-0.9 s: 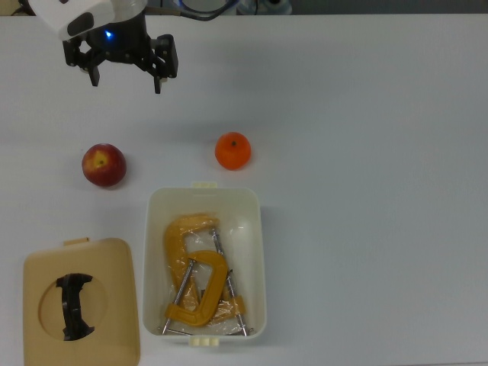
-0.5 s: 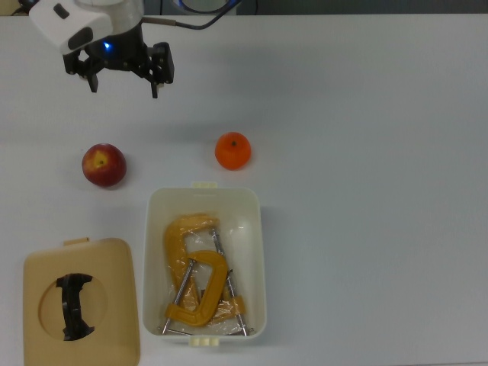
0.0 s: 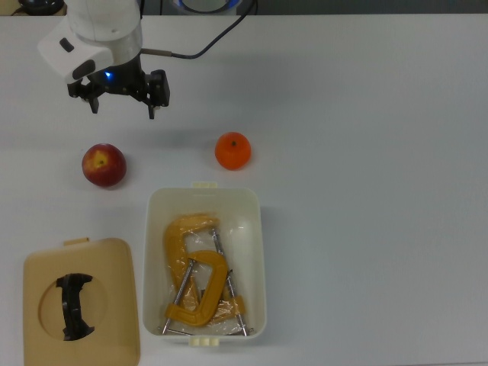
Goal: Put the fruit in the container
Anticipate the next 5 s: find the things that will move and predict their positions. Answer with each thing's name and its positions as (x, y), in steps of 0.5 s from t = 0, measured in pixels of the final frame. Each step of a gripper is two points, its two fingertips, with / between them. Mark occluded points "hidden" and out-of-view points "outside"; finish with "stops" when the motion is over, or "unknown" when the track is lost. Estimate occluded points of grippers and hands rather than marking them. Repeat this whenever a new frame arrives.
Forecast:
red apple: (104, 165) (104, 165) (104, 165) (102, 167) (95, 172) (78, 166) (143, 177) (178, 197) (188, 226) (191, 232) (191, 232)
gripper: (100, 111)/(152, 116) (77, 127)/(127, 135) (79, 146)/(127, 152) (83, 158)/(128, 163) (80, 164)/(121, 171) (62, 156)/(107, 170) (128, 165)/(171, 182) (162, 181)/(204, 198) (157, 180)/(205, 200) (187, 144)/(238, 153) (218, 130)/(263, 134)

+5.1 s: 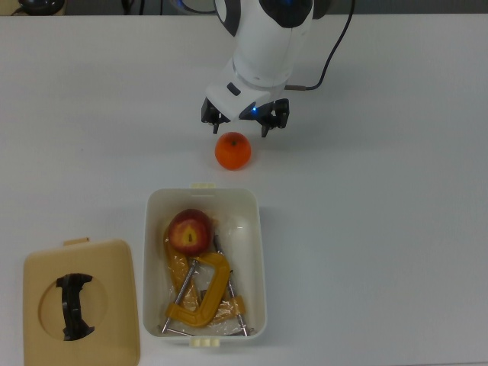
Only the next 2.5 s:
orange: (233, 151) (233, 151) (231, 153) (225, 157) (217, 171) (217, 193)
gripper: (220, 131)/(264, 134) (216, 143)/(257, 145) (218, 152)/(251, 155) (208, 156)/(247, 162) (195, 160)/(237, 169) (198, 196)/(238, 211)

